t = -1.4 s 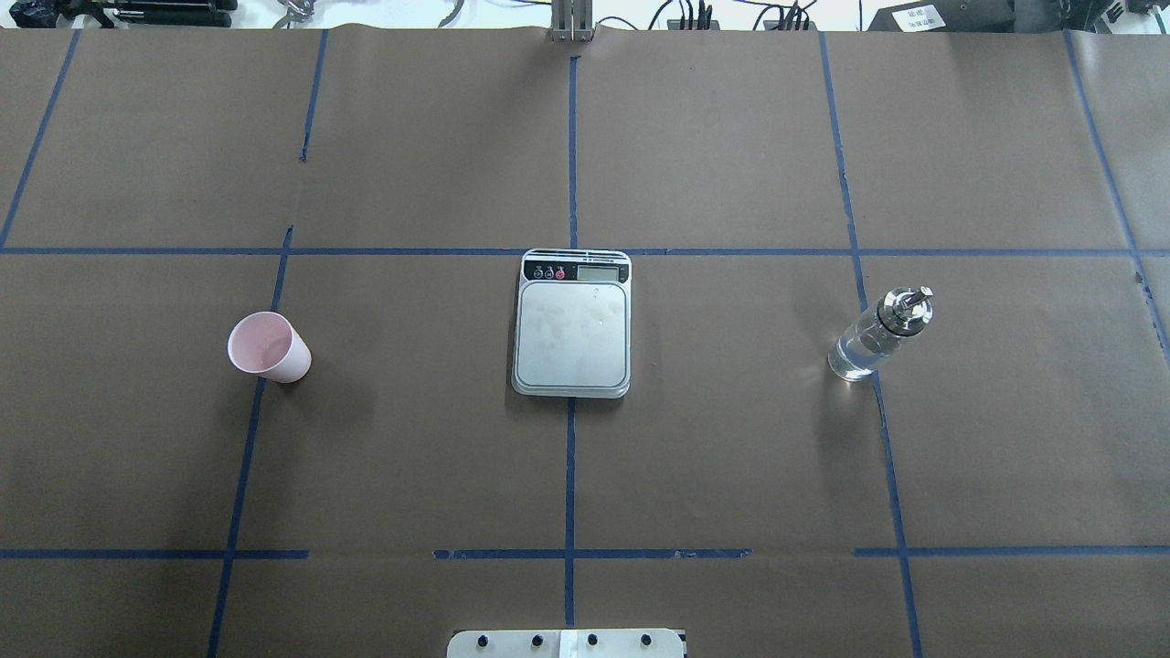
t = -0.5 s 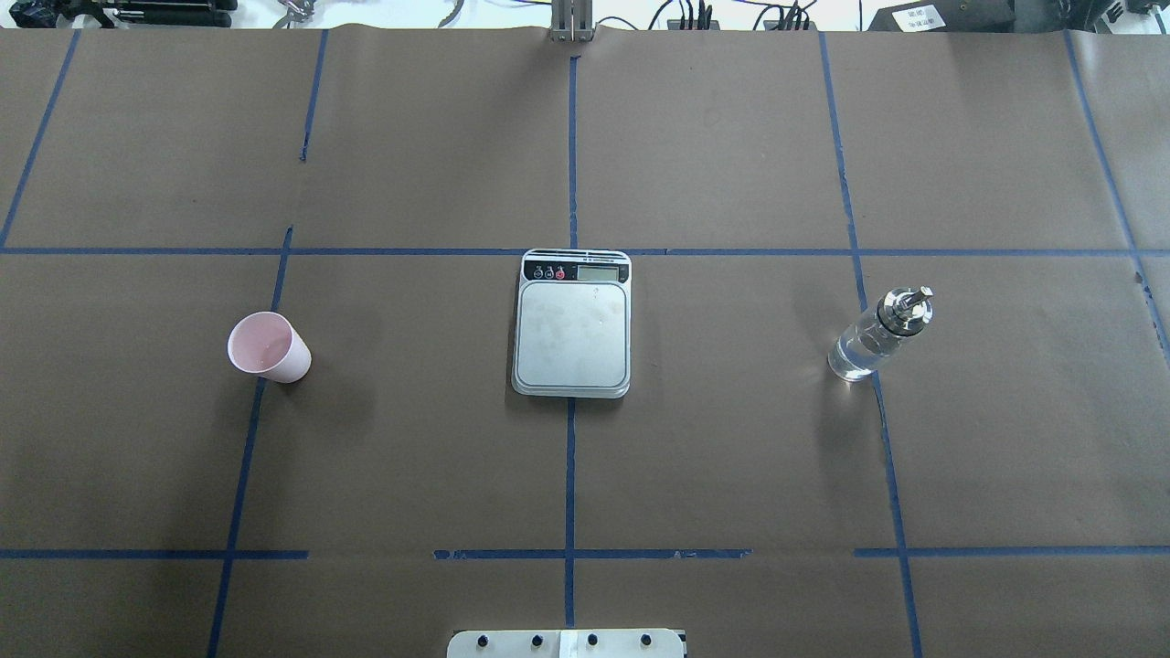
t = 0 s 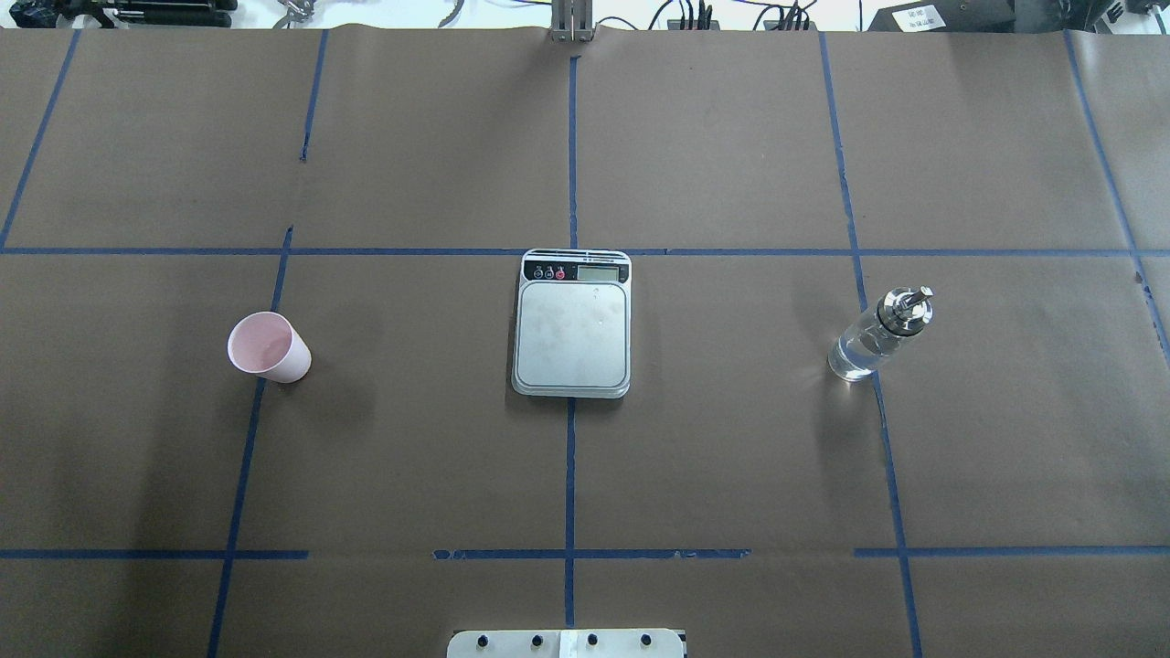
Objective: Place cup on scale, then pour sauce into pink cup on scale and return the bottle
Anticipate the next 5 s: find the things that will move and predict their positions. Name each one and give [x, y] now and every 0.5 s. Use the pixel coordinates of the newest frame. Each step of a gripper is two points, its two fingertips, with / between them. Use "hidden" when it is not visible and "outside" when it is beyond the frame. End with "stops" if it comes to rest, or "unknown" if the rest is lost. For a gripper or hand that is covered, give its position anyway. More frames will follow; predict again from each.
pink cup: [269, 347] [269, 347] [269, 347] [269, 347] [269, 347] [269, 347] [269, 347] [271, 347] [310, 333] [425, 298] [527, 295]
left gripper: outside outside outside [121, 166]/[117, 175] [209, 261]/[207, 268] [246, 316]/[236, 323] [252, 336]/[238, 342] [253, 334]/[240, 340] [295, 316]/[283, 322] [420, 273]/[409, 278] [532, 263]/[521, 264]

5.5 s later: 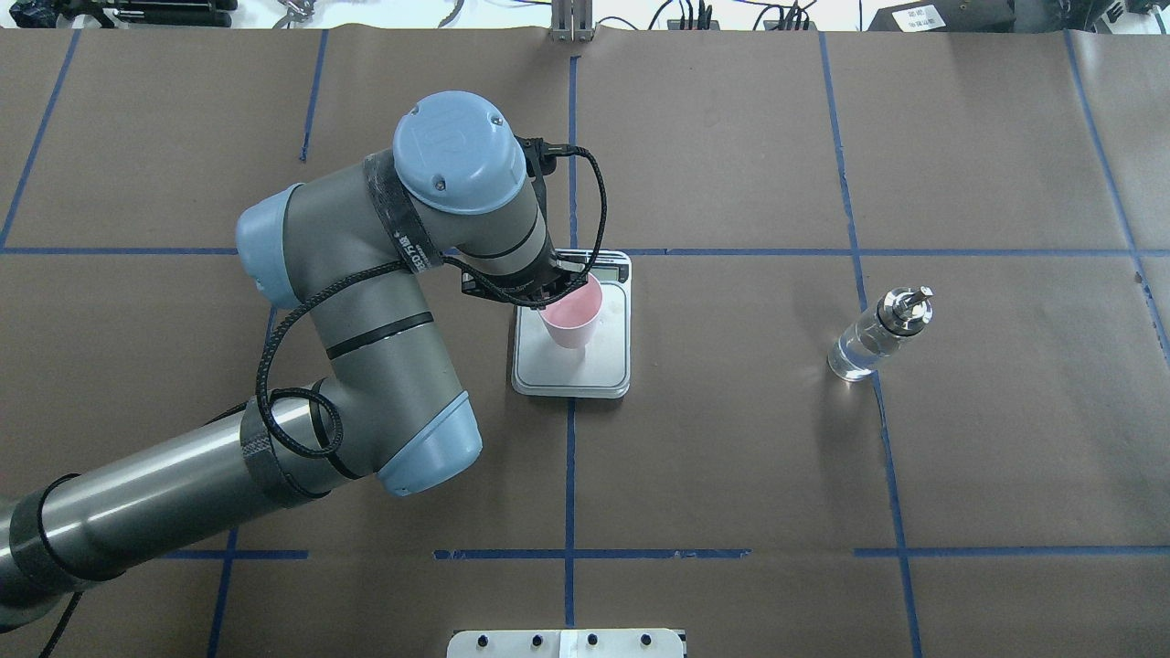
left gripper: [581, 280]/[570, 278] [589, 287]/[578, 283] [581, 284]/[568, 278] [467, 255]/[457, 258] [324, 220]/[316, 232] [141, 181]/[132, 196] outside outside outside outside outside
right gripper: outside outside outside outside outside [1078, 250]/[1112, 236] [980, 301]/[1006, 294] [930, 354]/[978, 351] [902, 387]/[986, 379] [877, 398]/[957, 389] [854, 398]/[931, 389]

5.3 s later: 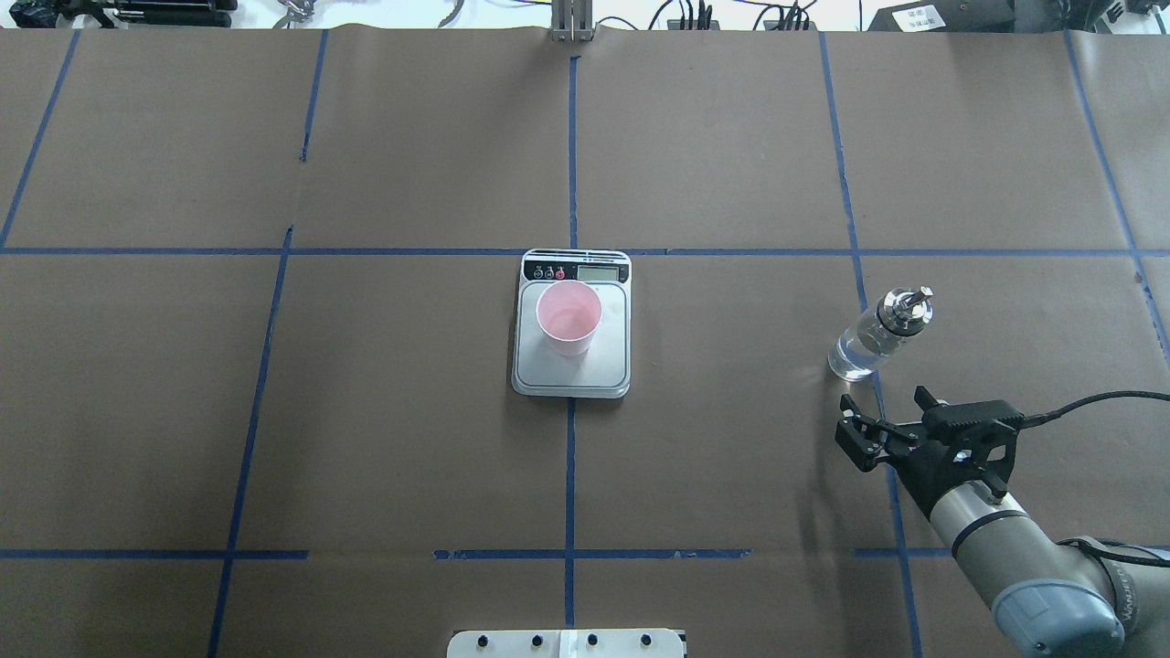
clear glass bottle with metal spout: [879, 334] [879, 334] [879, 334] [879, 334] [879, 334] [880, 333] [881, 330] [883, 327] [878, 317] [873, 305] [866, 287]
right gripper: [845, 398]/[920, 389] [850, 383]/[926, 373] [855, 368]/[932, 357] [853, 352]/[931, 342] [839, 341]/[918, 336] [839, 336]/[915, 334] [845, 329]/[912, 331] [851, 322]/[909, 329] [846, 310]/[909, 316] [839, 298]/[910, 302] [831, 281]/[907, 281]

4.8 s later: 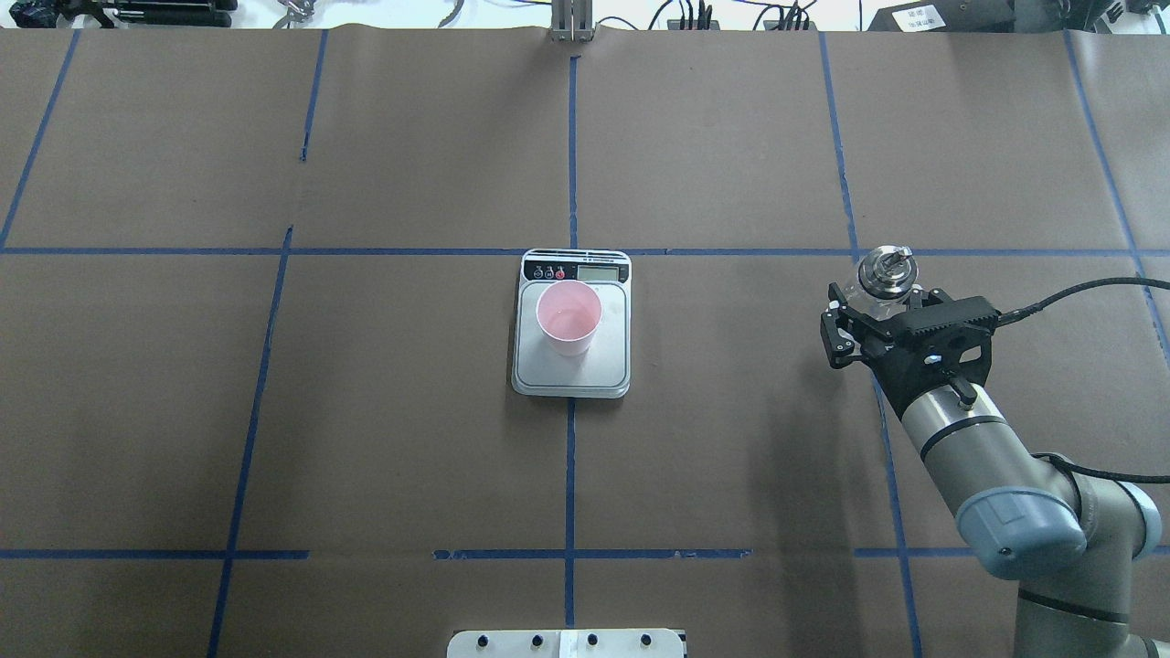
clear glass bottle with metal spout: [870, 298] [860, 273] [840, 257] [819, 243] [756, 251] [710, 274] [696, 271] [687, 264] [687, 255] [690, 248] [694, 244]
right gripper: [835, 291]/[910, 294] [825, 269]/[904, 264] [808, 263]/[880, 240] [790, 260]/[854, 216] [738, 270]/[777, 224] [699, 291]/[723, 243] [689, 289]/[707, 240] [684, 282]/[700, 232] [685, 274]/[698, 224] [688, 268]/[698, 217] [691, 265]/[700, 214]

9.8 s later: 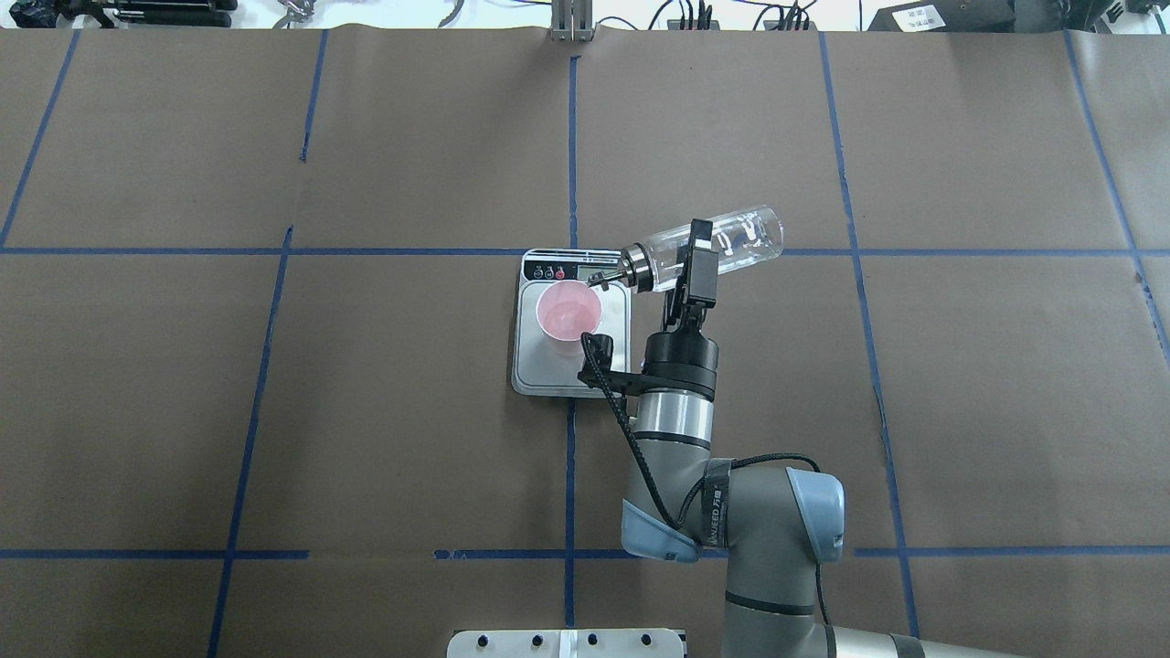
clear glass bottle with metal spout: [698, 250] [680, 277] [659, 294] [648, 305] [674, 318] [740, 322] [816, 317] [868, 317] [885, 322] stops
right gripper: [691, 274]/[702, 223] [672, 300]/[693, 248] [648, 316]/[682, 264] [627, 320]/[677, 275] [639, 312]/[703, 295] [705, 312]/[780, 312] [782, 304]/[853, 318] [834, 302]/[900, 325] [852, 307]/[916, 331] stops

